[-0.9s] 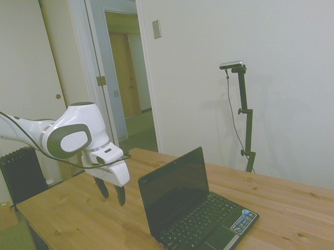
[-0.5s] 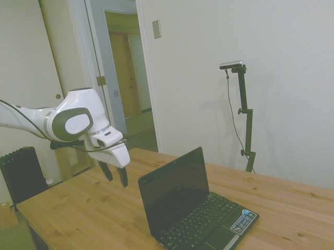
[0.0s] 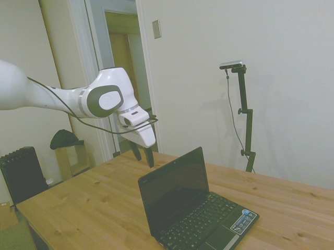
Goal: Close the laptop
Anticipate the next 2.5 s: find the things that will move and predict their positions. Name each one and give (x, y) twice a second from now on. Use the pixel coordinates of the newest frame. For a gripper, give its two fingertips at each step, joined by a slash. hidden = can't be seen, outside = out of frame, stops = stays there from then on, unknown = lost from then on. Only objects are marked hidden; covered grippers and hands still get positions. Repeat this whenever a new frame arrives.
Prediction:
black laptop: (192, 207) (192, 207) (192, 207) (193, 207) (202, 214) (207, 229)
robot gripper: (139, 160)/(151, 167) (151, 162)/(162, 169) (155, 166)/(162, 171) (164, 174)/(166, 176) (178, 195)/(181, 197) (202, 246)/(206, 249)

